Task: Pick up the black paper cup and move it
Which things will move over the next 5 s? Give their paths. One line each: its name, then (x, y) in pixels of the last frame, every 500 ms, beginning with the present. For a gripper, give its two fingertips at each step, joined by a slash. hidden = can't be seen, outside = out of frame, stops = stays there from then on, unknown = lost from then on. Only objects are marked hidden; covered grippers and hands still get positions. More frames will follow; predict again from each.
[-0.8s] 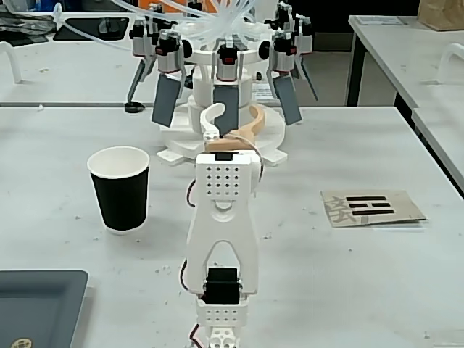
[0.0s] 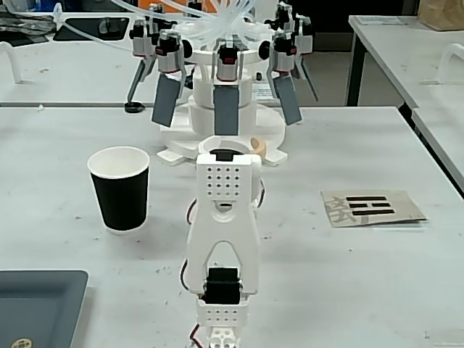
white and tan robot gripper: (216, 139)/(254, 141) (209, 145)/(254, 148) (195, 152)/(256, 156) (172, 162)/(257, 167) (136, 178)/(240, 175) (89, 200)/(205, 176) (75, 207)/(188, 173) (67, 205)/(172, 168) (63, 198)/(161, 165) (63, 192)/(154, 164) (68, 186)/(150, 166)

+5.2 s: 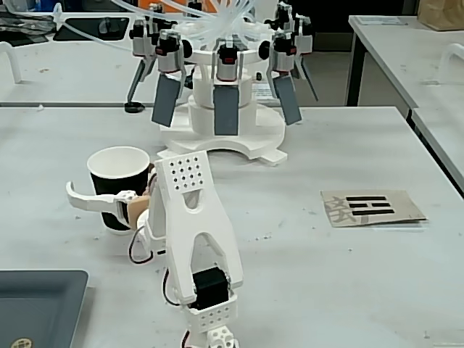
black paper cup: (120, 189) (122, 187) (130, 183) (134, 177) (146, 168) (164, 165) (181, 167) (201, 175) (218, 177) (225, 163) (231, 152)
white and tan robot gripper: (70, 184)/(149, 166) (88, 170)/(149, 163) (103, 167)/(149, 163) (108, 163)/(153, 160) (118, 156)/(167, 153) (136, 152)/(185, 150) (154, 154)/(204, 153) (175, 159)/(224, 159) (194, 160)/(242, 162) (203, 145)/(249, 147) (210, 136)/(254, 136)

